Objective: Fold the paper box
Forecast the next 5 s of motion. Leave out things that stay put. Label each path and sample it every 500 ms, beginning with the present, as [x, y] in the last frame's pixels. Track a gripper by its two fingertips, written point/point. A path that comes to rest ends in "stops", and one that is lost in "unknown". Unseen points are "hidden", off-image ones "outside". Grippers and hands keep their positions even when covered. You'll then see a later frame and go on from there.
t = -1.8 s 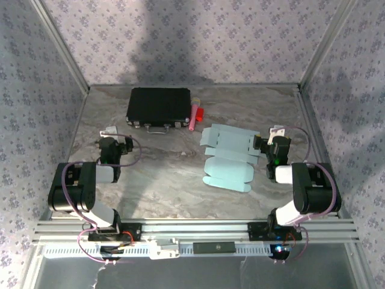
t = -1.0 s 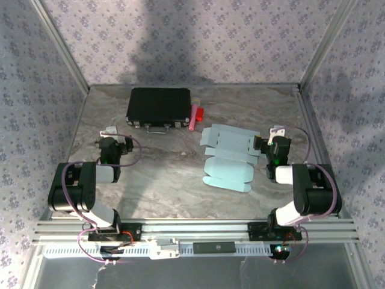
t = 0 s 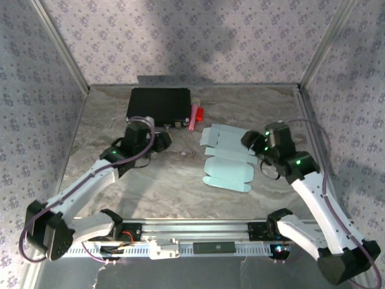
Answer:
light blue paper box: [232, 155] [232, 155] [232, 155] [232, 154] [233, 152] [232, 150] [229, 148] [228, 148] [228, 148] [228, 147] [228, 145]
robot's left gripper: [161, 142]/[169, 138] [200, 158]/[203, 158] [208, 164]/[210, 164] [210, 165]/[211, 164] [211, 166]/[212, 166] [213, 167]/[214, 167] [211, 166]/[216, 165] [205, 151]/[212, 149] [206, 158]/[213, 157] stops
robot's right gripper: [246, 138]/[259, 149] [226, 184]/[234, 195] [225, 182]/[228, 192] [225, 182]/[227, 192] [228, 178]/[229, 187] [228, 178]/[230, 187] [233, 171]/[234, 178] [235, 175]/[236, 183] [232, 175]/[234, 184] [232, 172]/[233, 181] [233, 169]/[234, 175]

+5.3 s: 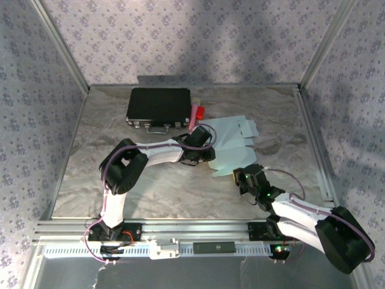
light blue paper box: [229, 143] [230, 138] [232, 139] [232, 139] [233, 141] [220, 140] [202, 130] [180, 139] stops
robot's left gripper: [207, 158]/[212, 157] [197, 143]/[208, 138] [193, 146]/[202, 134] [200, 151]/[203, 136] [202, 141]/[202, 134] [194, 134]/[194, 133] [174, 116]/[174, 116] [174, 93]/[175, 93] [173, 115]/[173, 115] [175, 108]/[176, 108] [176, 107]/[176, 106]
robot's right gripper: [234, 172]/[234, 172] [236, 161]/[236, 162] [237, 155]/[237, 155] [240, 155]/[240, 155] [241, 155]/[241, 155] [243, 145]/[244, 154] [238, 114]/[244, 120] [206, 132]/[216, 132] [211, 145]/[222, 142] [192, 159]/[203, 151] [185, 155]/[198, 147]

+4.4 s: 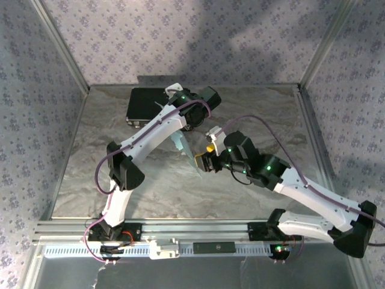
light blue paper box: [179, 137] [180, 137] [181, 137] [186, 137] [194, 137] [195, 139] [192, 141] [190, 140] [193, 135] [196, 128] [193, 142]
robot's left gripper: [175, 110]/[175, 110] [176, 107]/[176, 106] [177, 107]/[178, 106] [176, 105]/[183, 103] [136, 120]/[149, 116] [150, 116]/[159, 120] [161, 113]/[166, 119] [168, 116]/[171, 122] [169, 117]/[169, 118] [173, 112]/[173, 112] [179, 125]/[179, 125]
robot's right gripper: [196, 157]/[207, 149] [187, 157]/[199, 149] [184, 153]/[192, 147] [196, 147]/[196, 147] [212, 145]/[212, 145] [217, 149]/[217, 148] [215, 149]/[216, 148] [216, 148]/[216, 147] [219, 143]/[219, 142] [229, 129]/[240, 132] [241, 125]/[248, 135]

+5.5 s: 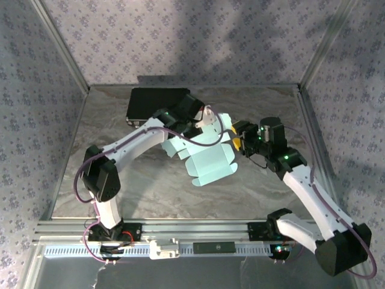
light blue paper box: [203, 148] [207, 155] [210, 155] [212, 155] [215, 154] [217, 154] [215, 155] [211, 157] stops
robot's left gripper: [195, 125]/[195, 125] [200, 130]/[200, 130] [205, 131]/[205, 131] [192, 120]/[202, 130] [174, 143]/[179, 134] [189, 141]/[190, 132] [192, 138]/[192, 135] [189, 137]/[189, 137] stops
robot's right gripper: [232, 128]/[234, 139] [226, 124]/[226, 134] [222, 125]/[222, 130] [229, 126]/[229, 126] [235, 128]/[235, 128] [235, 129]/[235, 130] [235, 130]/[235, 131] [234, 129]/[233, 141] [216, 139]/[216, 147] [213, 134]/[213, 139] [215, 132]/[215, 139]

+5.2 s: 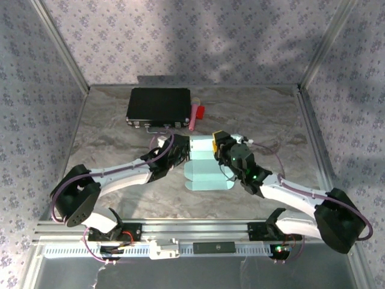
light blue paper box: [210, 160] [209, 159] [210, 156] [212, 155] [217, 156] [217, 157] [218, 157] [218, 157] [217, 157] stops
robot's left gripper: [188, 139]/[188, 139] [189, 138]/[189, 138] [190, 138]/[189, 138] [191, 148]/[191, 134] [192, 120]/[199, 110] [199, 138]/[209, 129] [204, 136]/[212, 129] [197, 137]/[207, 128] [201, 142]/[211, 133] [207, 137]/[215, 129] [171, 132]/[176, 126]
robot's right gripper: [215, 134]/[214, 141] [215, 133]/[214, 141] [215, 130]/[214, 134] [218, 134]/[218, 134] [224, 132]/[224, 133] [224, 132]/[224, 133] [223, 133]/[223, 134] [223, 133]/[223, 134] [223, 132]/[223, 132] [223, 131]/[223, 132] [231, 130]/[231, 131]

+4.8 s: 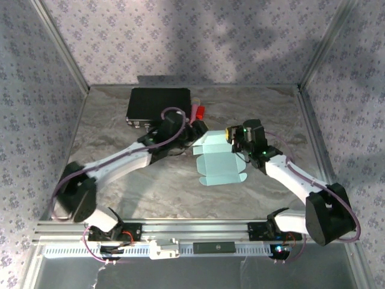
light blue paper box: [219, 155] [218, 152] [218, 148] [217, 146] [217, 146] [217, 146] [217, 150] [220, 158] stops
robot's left gripper: [196, 137]/[206, 128] [173, 154]/[174, 152] [190, 148]/[193, 146] [190, 145]/[192, 142] [194, 141]/[196, 137] [199, 145]/[201, 142] [196, 151]/[200, 147] [174, 152]/[181, 148] [159, 160]/[164, 158] [170, 163]/[174, 163] [180, 161]/[182, 161]
robot's right gripper: [227, 131]/[227, 131] [233, 127]/[233, 128] [235, 125]/[235, 125] [235, 124]/[235, 124] [235, 124]/[234, 124] [232, 125]/[231, 125] [229, 128]/[229, 128] [223, 132]/[223, 132] [212, 133]/[212, 133] [213, 137]/[213, 137] [212, 137]/[212, 137]

